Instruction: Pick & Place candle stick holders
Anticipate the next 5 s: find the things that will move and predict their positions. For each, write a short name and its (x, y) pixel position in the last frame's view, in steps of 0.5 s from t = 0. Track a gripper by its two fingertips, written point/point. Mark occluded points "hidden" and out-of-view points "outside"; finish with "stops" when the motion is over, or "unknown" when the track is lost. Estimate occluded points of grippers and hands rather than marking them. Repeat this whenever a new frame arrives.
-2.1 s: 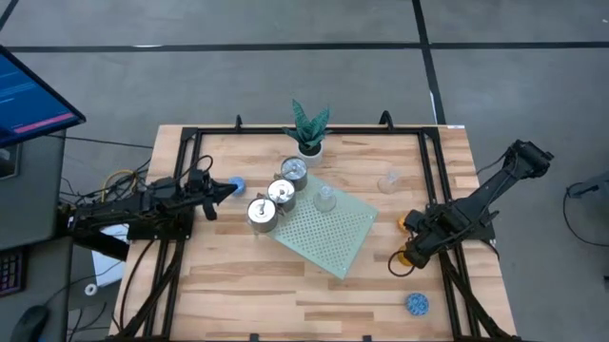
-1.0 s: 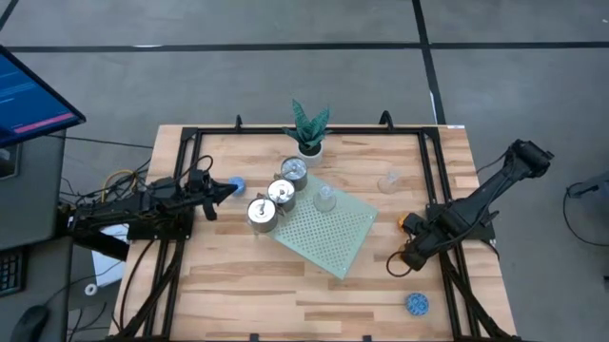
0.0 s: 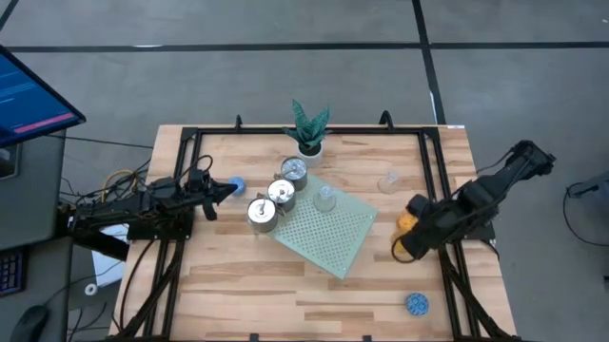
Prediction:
amber glass candlestick holder: (404, 245) (355, 231) (321, 222) (313, 223) hidden hidden hidden hidden hidden (315, 225) hidden
right gripper: (411, 244)/(402, 236) (362, 229)/(354, 221) (327, 220)/(319, 213) (319, 221)/(311, 213) (319, 219)/(310, 212) (319, 221)/(310, 214) (321, 224)/(307, 213) (328, 222)/(314, 210) (335, 221)/(321, 207) (337, 221)/(322, 206) (331, 225)/(317, 209)

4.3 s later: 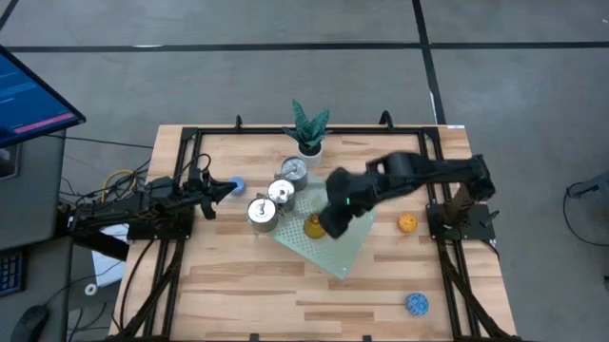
right gripper: (340, 219)/(324, 205) (333, 223)/(319, 208) (327, 227)/(314, 211) (337, 216)/(325, 199) (369, 182)/(361, 165) (391, 174)/(385, 157) (396, 179)/(390, 163) (394, 181)/(389, 169) (391, 179)/(387, 170) (394, 169)/(390, 161) (400, 156)/(396, 148)

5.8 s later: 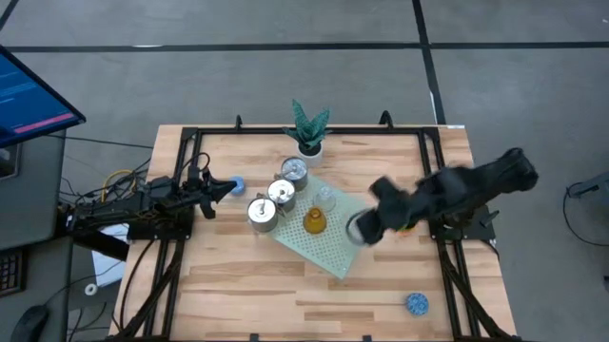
right gripper: (388, 226)/(381, 219) (341, 241)/(334, 233) (321, 240)/(314, 232) (315, 238)/(308, 230) (312, 239)/(305, 230) (311, 239)/(304, 230) (310, 239)/(303, 231) (309, 239)/(302, 230) (308, 238)/(301, 229) (313, 239)/(301, 225) (332, 234)/(318, 218)

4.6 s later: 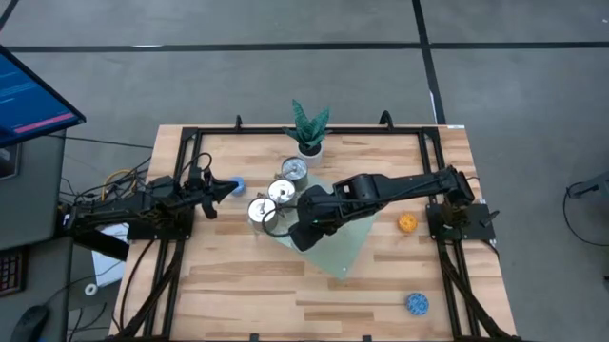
right gripper: (314, 239)/(301, 223) (338, 232)/(325, 216) (363, 232)/(350, 216) (398, 234)/(388, 216) (412, 228)/(405, 211) (411, 223)/(405, 210) (410, 221)/(405, 210) (410, 219)/(406, 210) (412, 213)/(409, 204) (415, 212)/(413, 203) (418, 217)/(416, 207)

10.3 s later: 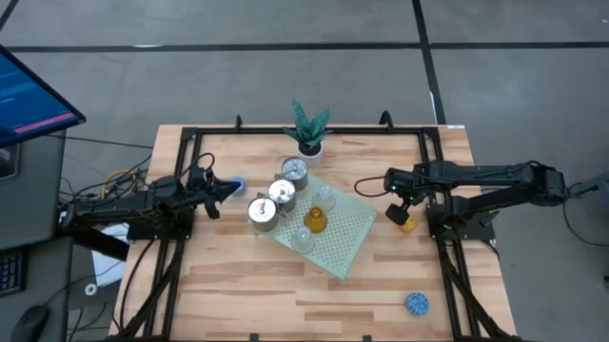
right gripper: (410, 212)/(408, 202) (409, 210)/(407, 201) (408, 209)/(406, 200) (407, 208)/(405, 198) (405, 206)/(403, 196) (406, 205)/(404, 196) (407, 206)/(405, 197) (408, 207)/(407, 198) (408, 211)/(406, 202) (405, 219)/(402, 210) (404, 222)/(402, 213)

